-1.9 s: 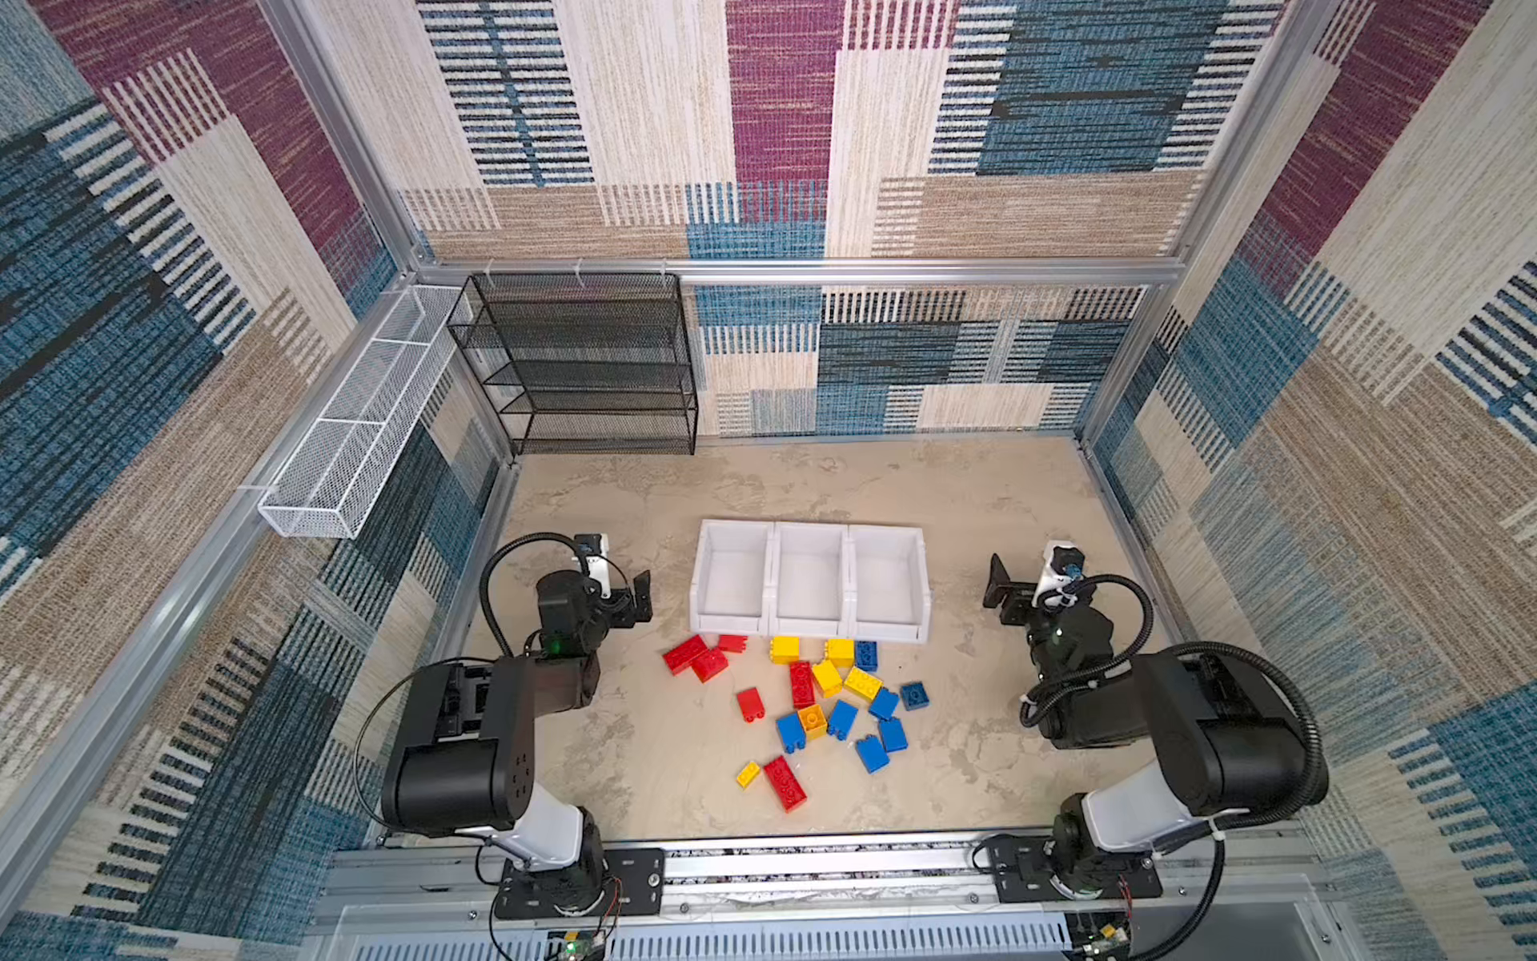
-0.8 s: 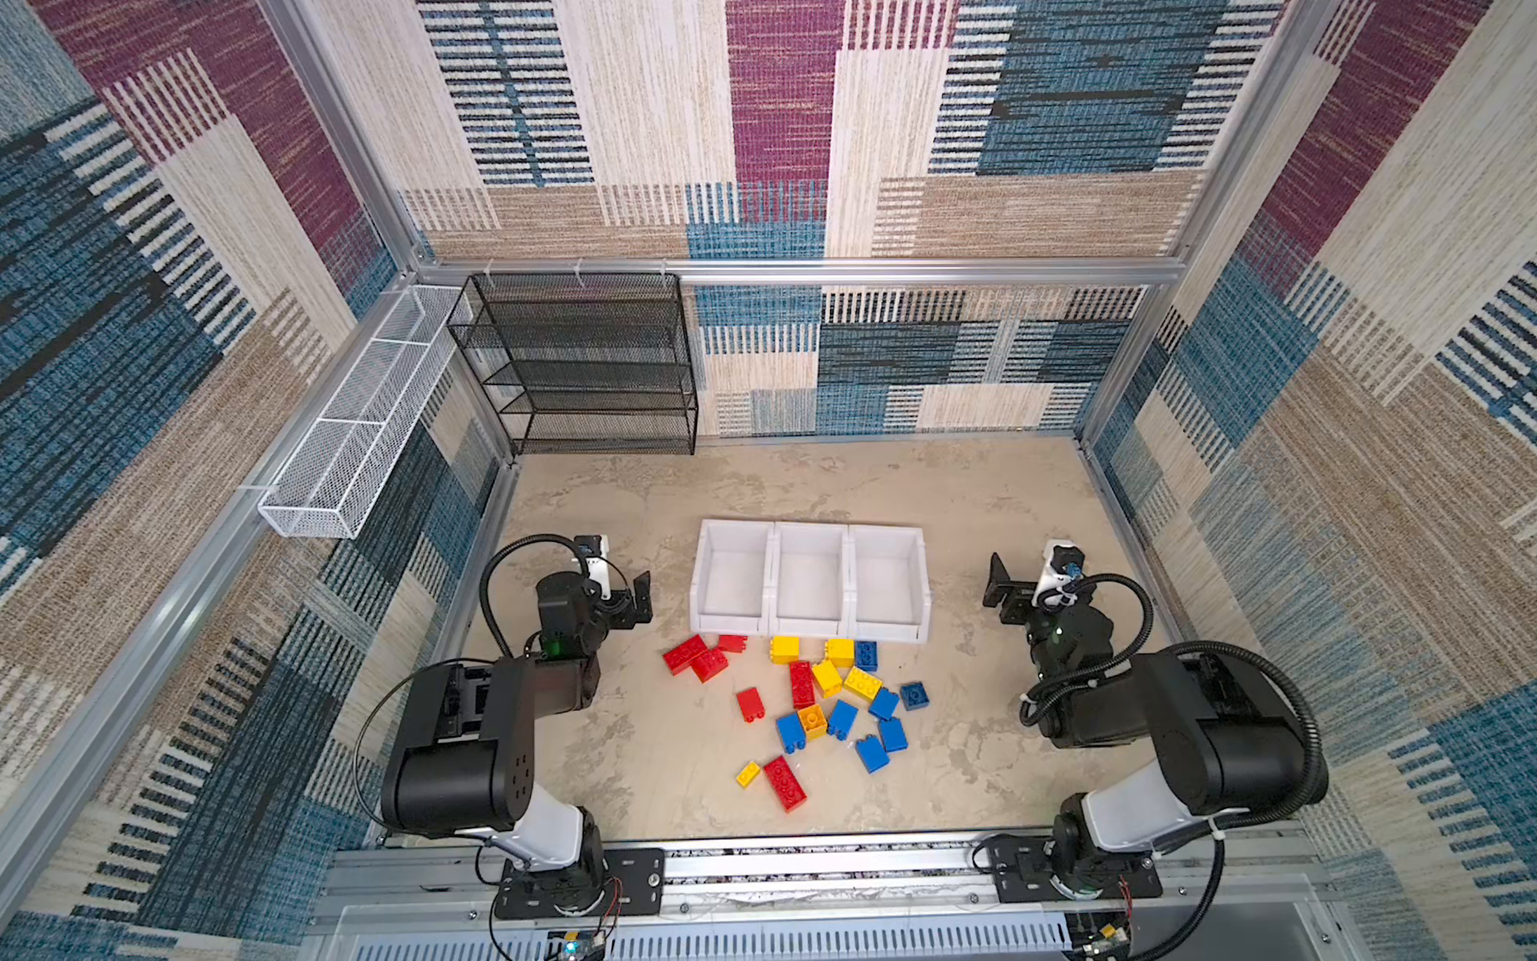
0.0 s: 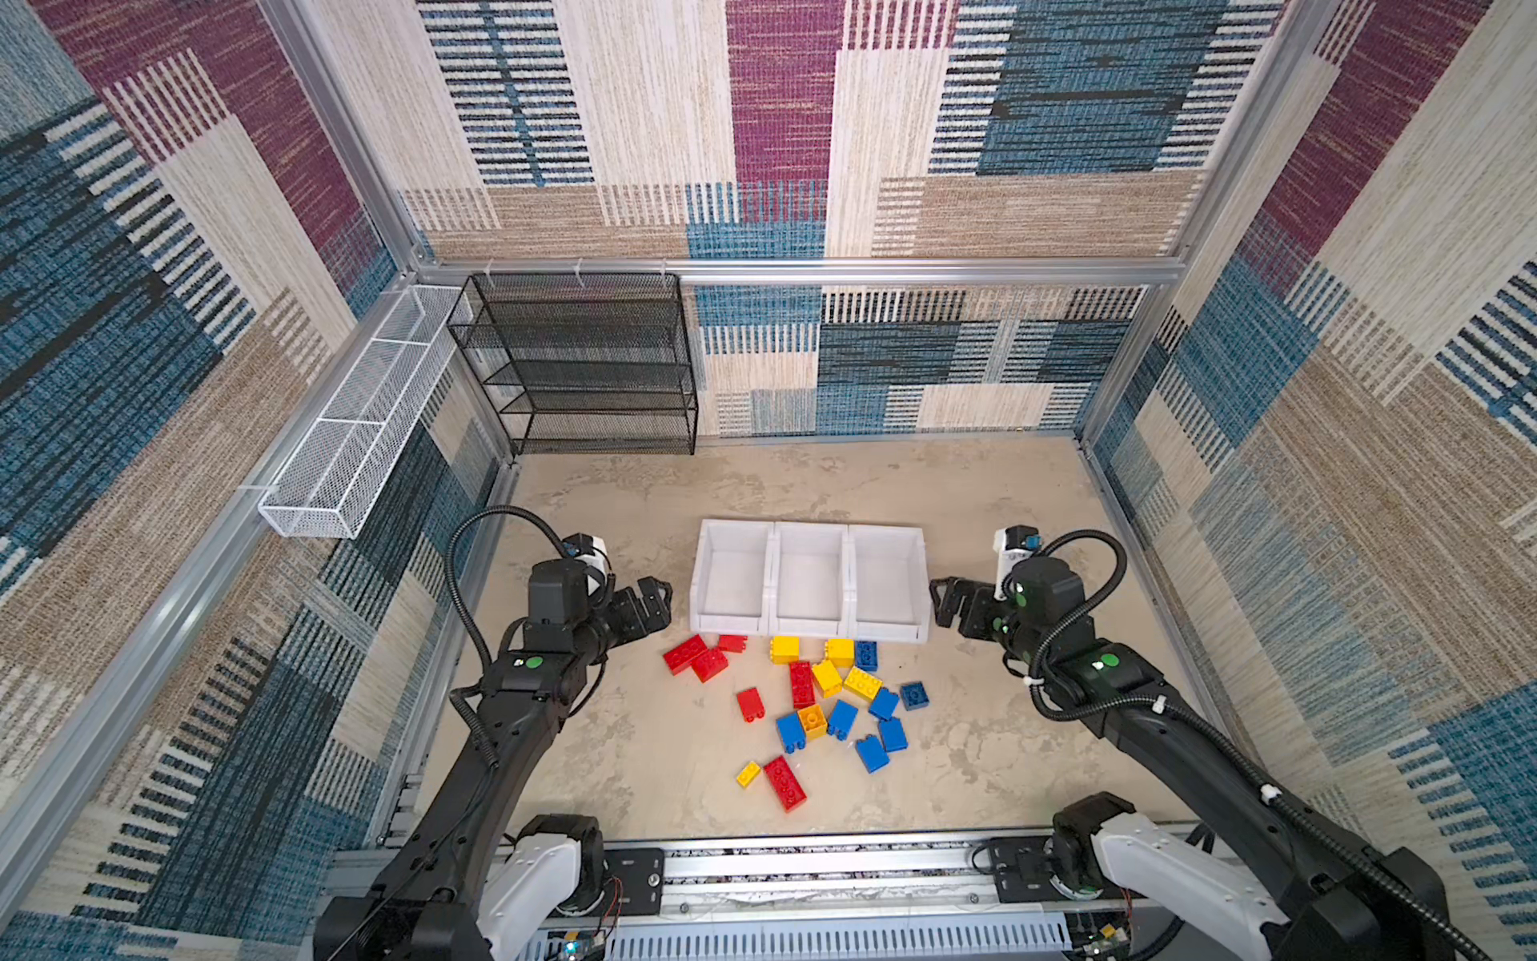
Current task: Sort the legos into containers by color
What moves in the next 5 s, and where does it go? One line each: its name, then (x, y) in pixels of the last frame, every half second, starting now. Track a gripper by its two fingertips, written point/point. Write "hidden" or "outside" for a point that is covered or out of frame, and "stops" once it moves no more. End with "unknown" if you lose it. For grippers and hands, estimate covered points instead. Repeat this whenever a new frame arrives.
small dark blue lego brick: (913, 694) hidden hidden hidden hidden hidden hidden hidden hidden (874, 589) (874, 589)
robot's left gripper: (617, 608)/(670, 589) (656, 646)/(707, 626) (667, 664)/(717, 646) (668, 667)/(717, 649) (670, 670)/(717, 651) (670, 672)/(717, 652) (669, 673)/(715, 653) (670, 675)/(715, 654) (691, 682)/(737, 668) (771, 697)/(817, 717) (809, 700)/(838, 734)
robot's right gripper: (933, 586)/(989, 597) (883, 680)/(936, 683) (896, 693)/(940, 695) (902, 697)/(930, 698) (905, 692)/(925, 693) (887, 639)/(908, 638) (872, 594)/(891, 593) (859, 582)/(893, 581) (875, 579)/(912, 579) (897, 606)/(935, 610) (906, 610)/(944, 615)

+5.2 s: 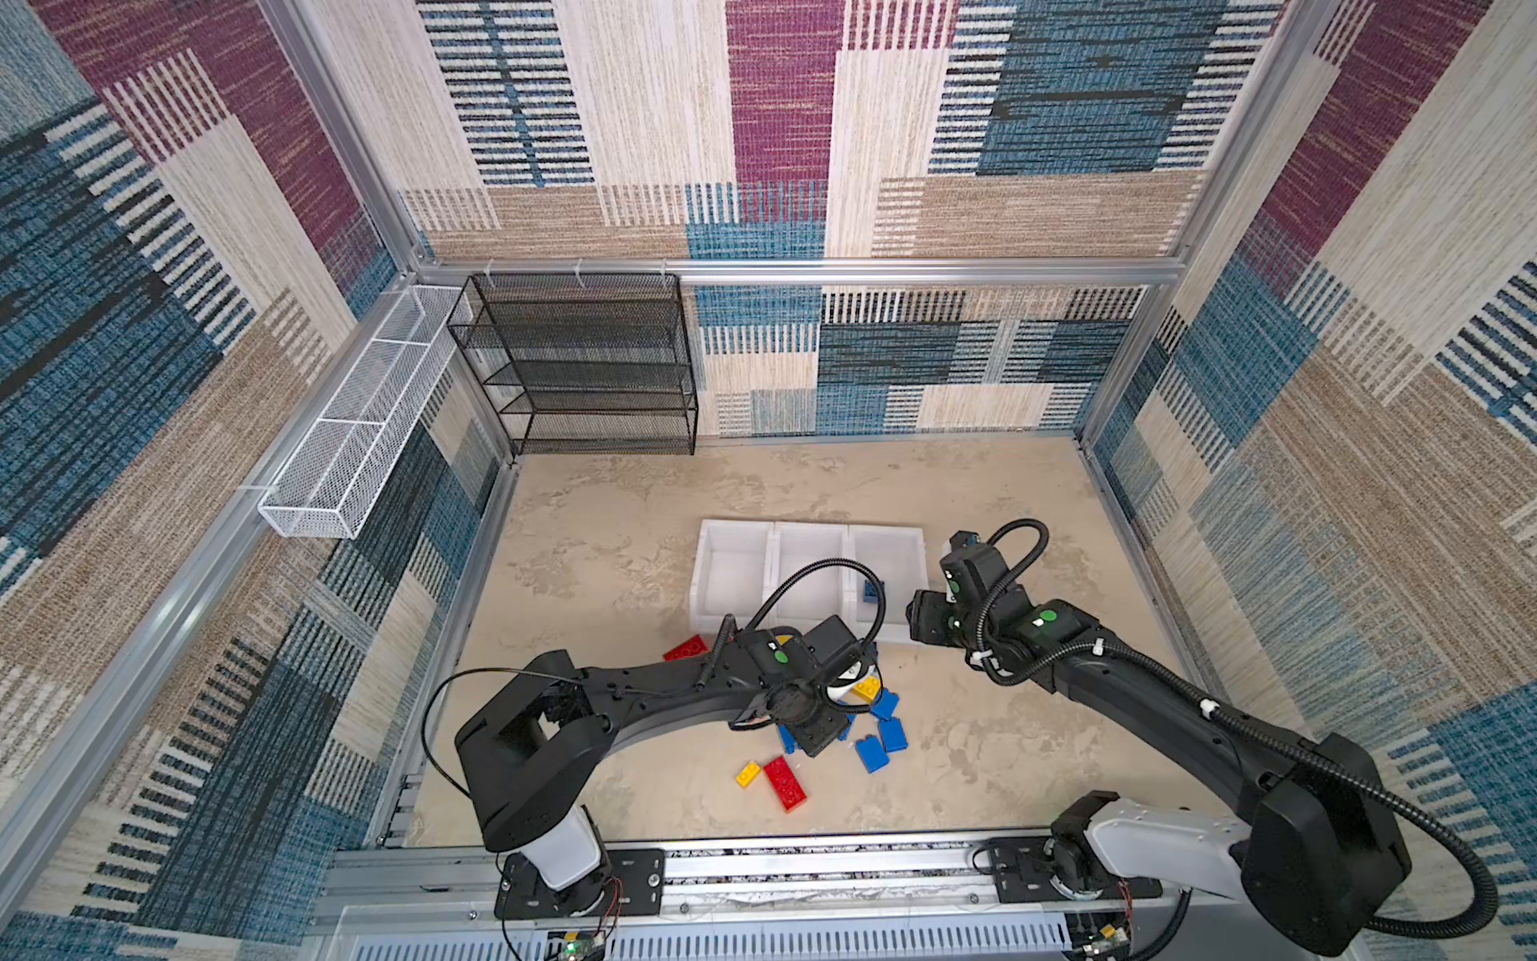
robot's left gripper: (809, 707)/(832, 737) (815, 715)/(826, 731) (812, 664)/(825, 679) (726, 590)/(743, 598) (721, 576)/(737, 583) (716, 569)/(745, 581) (693, 593)/(727, 603) (667, 644)/(704, 645) (664, 653)/(701, 652) stops
robot's right gripper: (907, 611)/(946, 616) (909, 610)/(946, 616) (913, 611)/(949, 616) (914, 609)/(950, 615) (918, 612)/(953, 617) (919, 612)/(955, 618) (907, 621)/(941, 625) (821, 653)/(853, 649) (777, 685)/(809, 677) stops

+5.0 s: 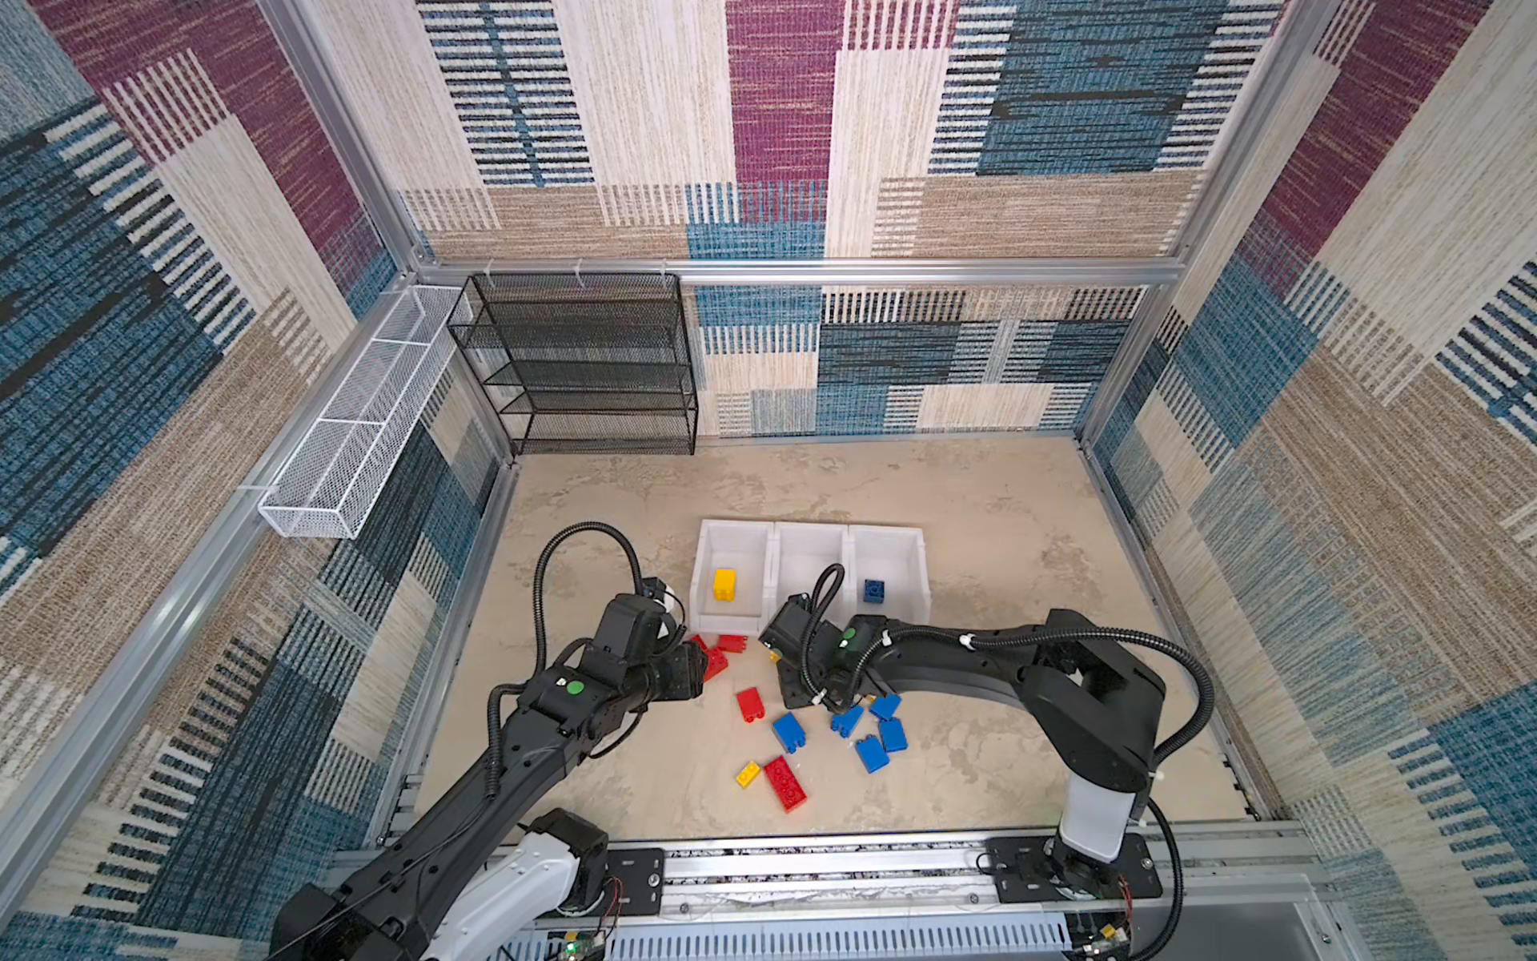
robot's left gripper: (669, 662)/(705, 660) (668, 663)/(705, 661) (668, 664)/(704, 661) (671, 680)/(706, 675) (673, 685)/(709, 679) (683, 692)/(719, 688) (731, 707)/(767, 714) (779, 713)/(811, 738) (781, 712)/(810, 744) (785, 719)/(803, 741) (831, 658)/(850, 680)
robot's right gripper: (788, 688)/(813, 683) (799, 685)/(819, 681) (796, 611)/(816, 608) (796, 579)/(820, 575) (794, 578)/(830, 571) (816, 593)/(853, 588) (851, 642)/(889, 640) (869, 641)/(910, 642) (894, 638)/(936, 643) (904, 638)/(946, 645) (924, 620)/(966, 630)

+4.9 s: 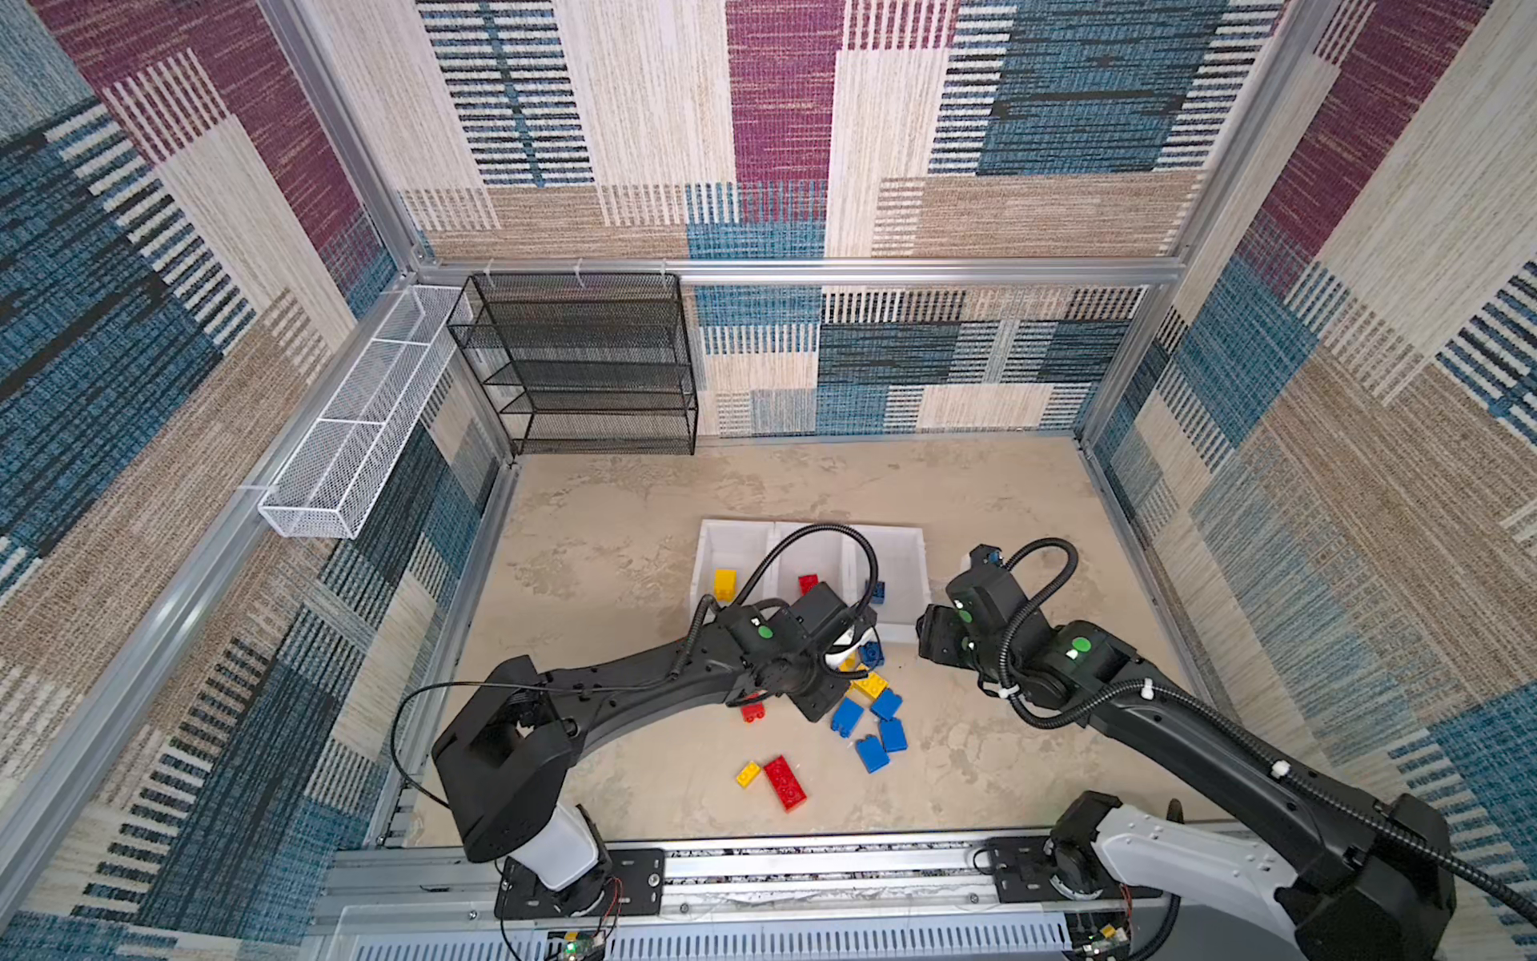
robot's left gripper: (818, 677)/(837, 698) (886, 582)/(904, 603) (890, 572)/(914, 598) (847, 561)/(876, 585) (751, 625)/(788, 645) (710, 652)/(751, 664) (694, 658)/(737, 668) (682, 664)/(725, 670) (666, 664)/(710, 667) (661, 675)/(704, 676) (666, 678)/(709, 679)
robot's right gripper: (918, 625)/(960, 634) (952, 603)/(995, 614) (965, 609)/(1010, 623) (963, 613)/(1007, 625) (916, 633)/(954, 641) (843, 661)/(877, 660) (826, 672)/(853, 669) (822, 676)/(842, 673) (782, 624)/(802, 620) (720, 552)/(739, 546) (725, 560)/(747, 553)

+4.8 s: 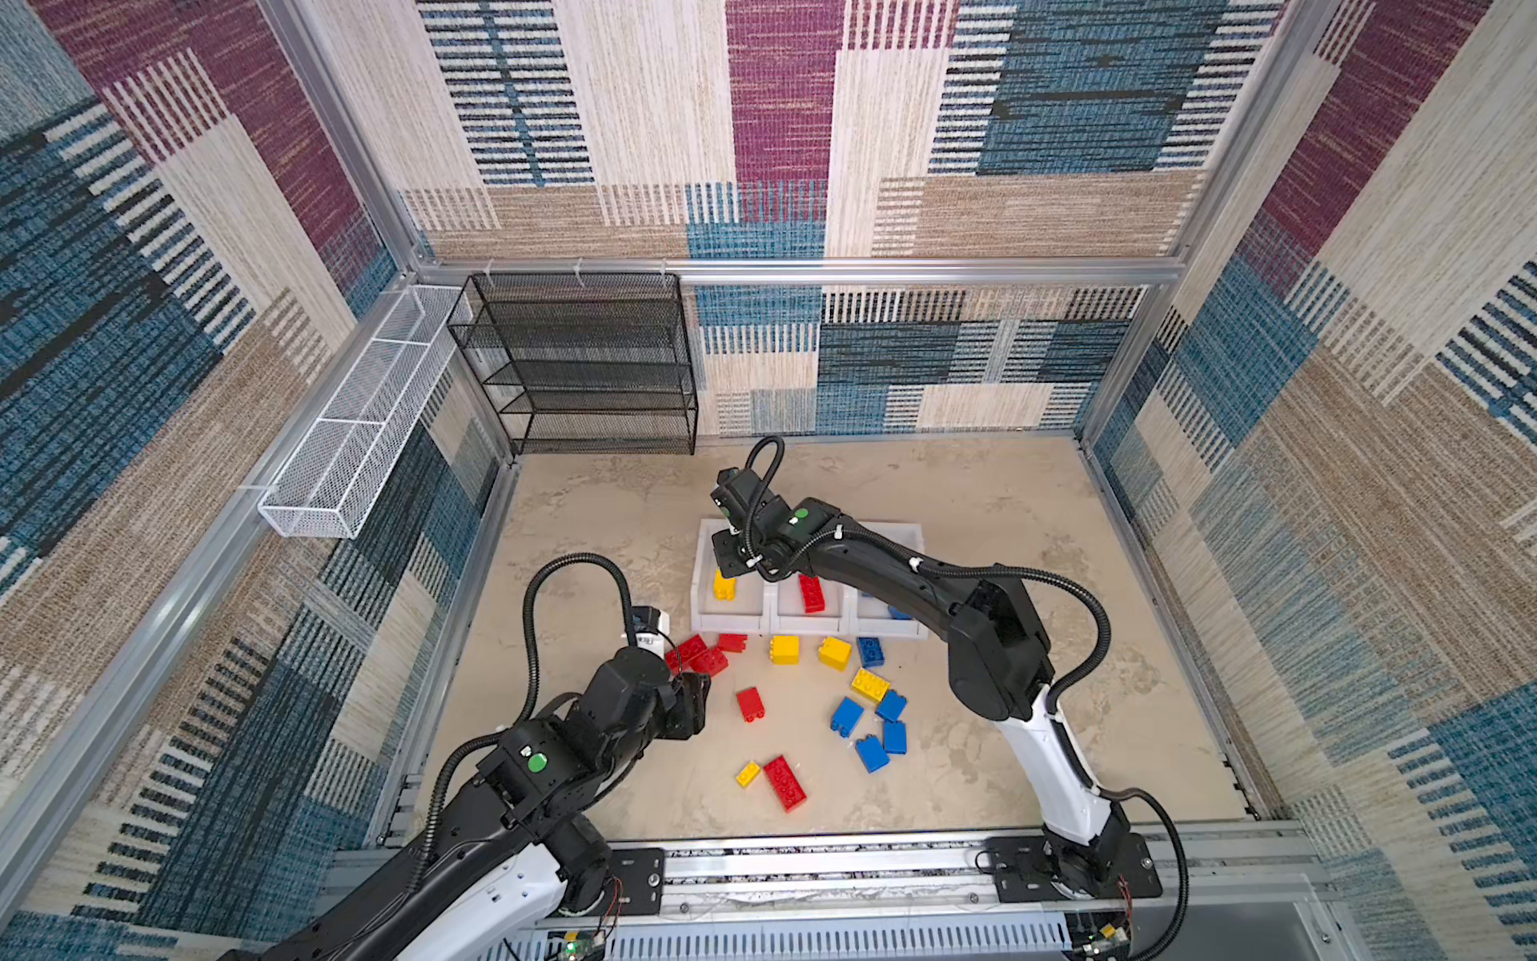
robot's left gripper: (666, 678)/(709, 679) (666, 681)/(709, 682) (661, 677)/(707, 676) (641, 687)/(694, 675) (657, 674)/(705, 656) (663, 667)/(710, 650) (661, 662)/(701, 647) (645, 679)/(686, 664) (646, 692)/(685, 676) (693, 673)/(732, 663) (771, 596)/(809, 591)
robot's right gripper: (722, 552)/(740, 547) (728, 561)/(760, 552) (741, 554)/(778, 545) (801, 584)/(839, 579) (827, 601)/(865, 598) (829, 601)/(867, 599) (831, 607)/(869, 606) (832, 610)/(870, 608) (833, 613)/(871, 612) (843, 608)/(881, 609) (871, 600)/(909, 605)

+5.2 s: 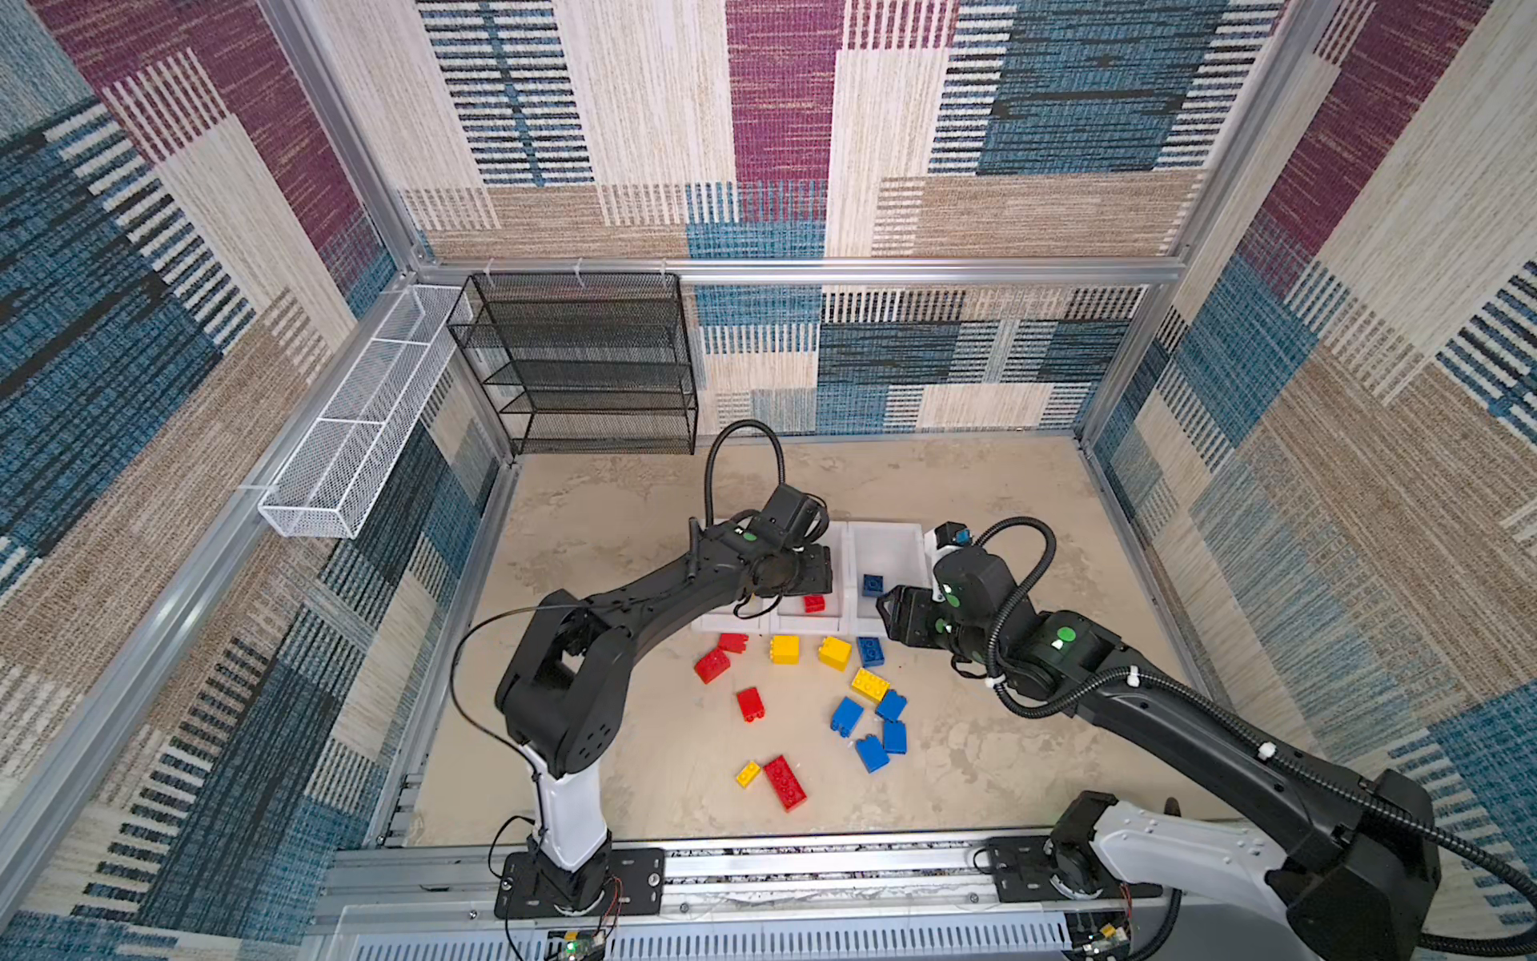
robot's left gripper: (793, 580)/(830, 577) (794, 576)/(835, 575) (785, 568)/(832, 567) (739, 596)/(788, 600) (693, 661)/(742, 661) (681, 674)/(730, 670) (682, 680)/(730, 676) (683, 686)/(731, 682) (682, 687)/(730, 683) (678, 690)/(726, 685) (675, 705)/(722, 699)
robot's right gripper: (877, 603)/(916, 608) (881, 607)/(920, 612) (878, 607)/(918, 612) (872, 626)/(911, 629) (849, 646)/(887, 646) (837, 690)/(877, 689) (827, 715)/(868, 716) (826, 708)/(855, 710) (830, 705)/(852, 706) (869, 588)/(889, 590) (891, 547)/(911, 548)

